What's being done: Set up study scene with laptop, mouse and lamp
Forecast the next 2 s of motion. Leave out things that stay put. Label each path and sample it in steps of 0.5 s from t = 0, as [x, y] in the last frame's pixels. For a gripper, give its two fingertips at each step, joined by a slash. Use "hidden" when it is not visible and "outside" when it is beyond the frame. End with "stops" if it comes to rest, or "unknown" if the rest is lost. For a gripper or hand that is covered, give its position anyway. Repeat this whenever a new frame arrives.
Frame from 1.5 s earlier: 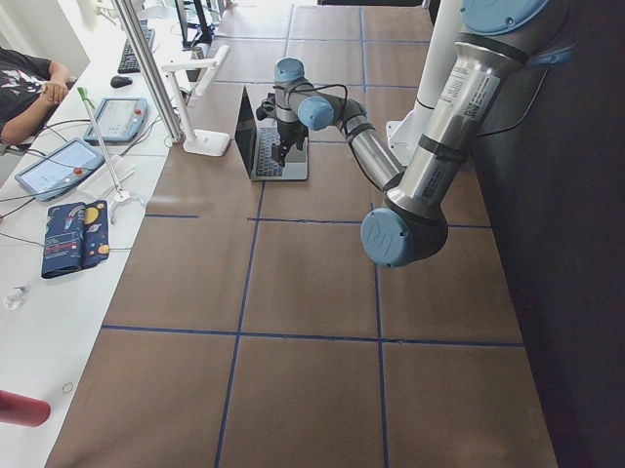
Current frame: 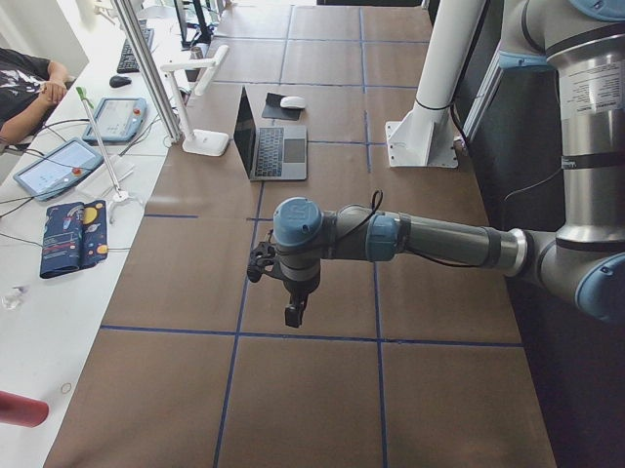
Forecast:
robot's left gripper: [298, 320]/[309, 287] [312, 340]/[320, 305] [316, 349]/[322, 313] [319, 352]/[326, 316] [321, 353]/[327, 317]

